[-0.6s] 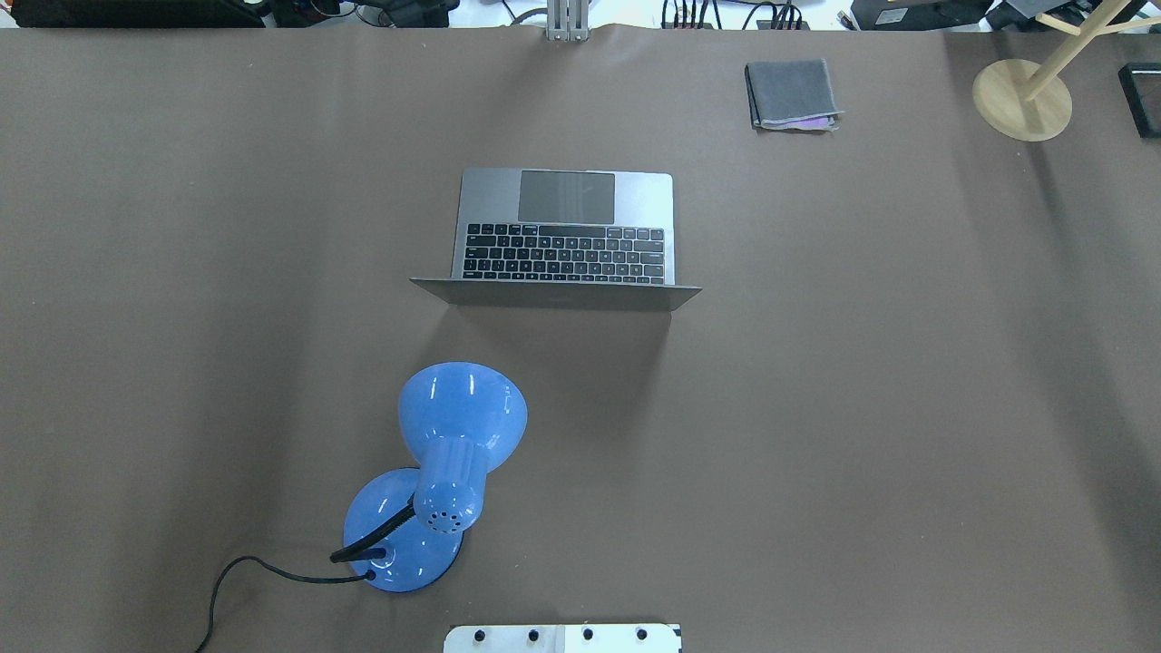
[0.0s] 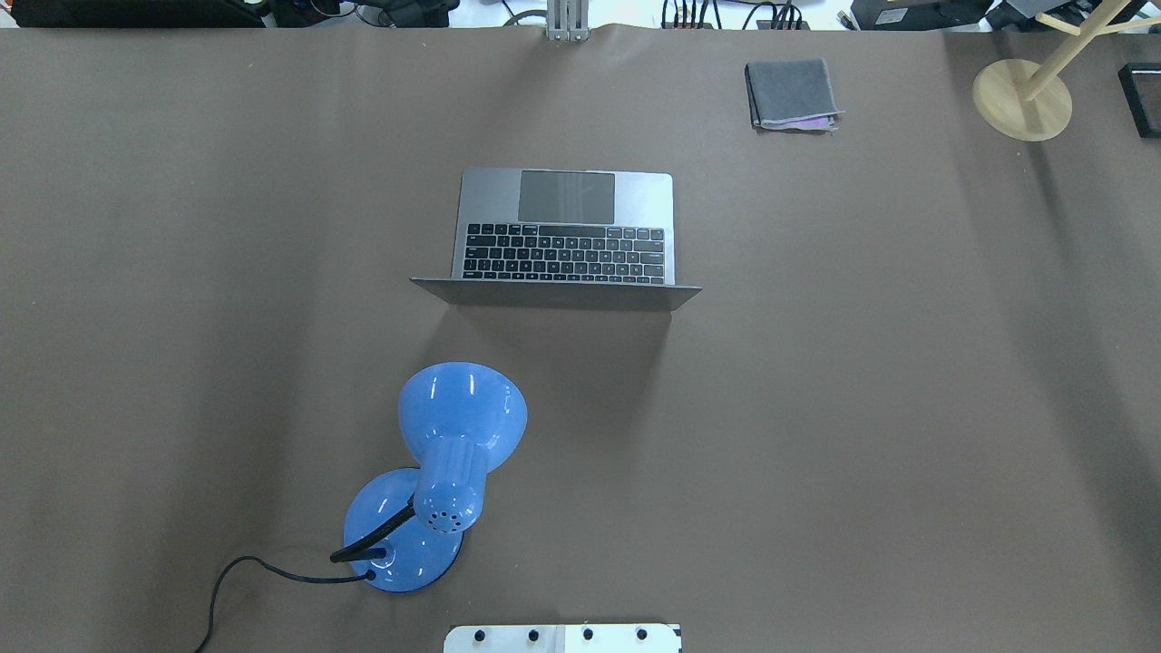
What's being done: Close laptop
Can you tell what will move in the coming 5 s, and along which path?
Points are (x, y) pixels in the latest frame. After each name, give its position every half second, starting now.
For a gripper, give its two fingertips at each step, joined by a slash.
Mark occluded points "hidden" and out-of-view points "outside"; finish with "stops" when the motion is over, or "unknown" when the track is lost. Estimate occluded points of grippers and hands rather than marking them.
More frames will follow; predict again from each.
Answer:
robot's left gripper: outside outside outside outside outside (73, 270)/(117, 252) (270, 298)/(270, 298) (391, 323)/(391, 323) (432, 329)/(432, 329) (445, 315)/(445, 315) (453, 278)/(453, 278)
robot's right gripper: outside outside outside outside outside (977, 281)/(1029, 282) (818, 328)/(819, 328) (742, 363)/(742, 363) (719, 360)/(719, 360) (693, 330)/(693, 330) (660, 297)/(660, 297)

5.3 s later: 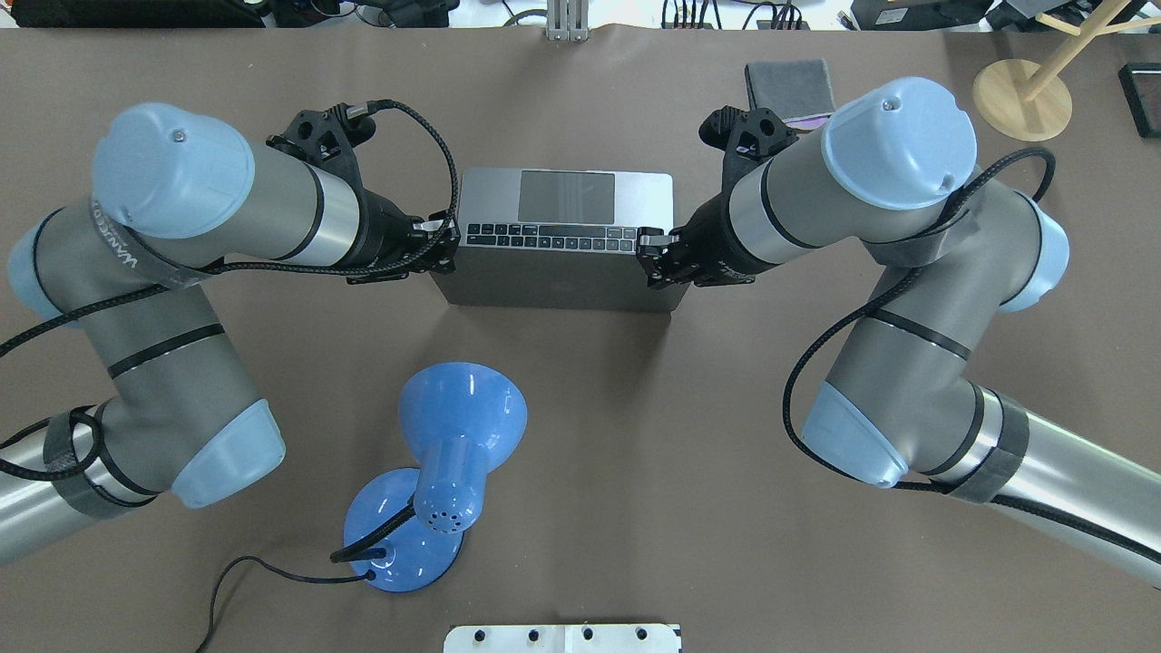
robot's left gripper: (451, 265)/(451, 265) (459, 230)/(459, 230) (463, 205)/(463, 205) (483, 179)/(483, 179) (492, 167)/(492, 167) (494, 165)/(494, 165) (425, 152)/(425, 152) (96, 209)/(96, 209) outside outside outside
robot's right gripper: (651, 281)/(651, 281) (625, 223)/(625, 223) (617, 186)/(617, 186) (615, 168)/(615, 168) (623, 170)/(623, 170) (627, 184)/(627, 184) (725, 128)/(725, 128) (1061, 158)/(1061, 158) outside outside outside

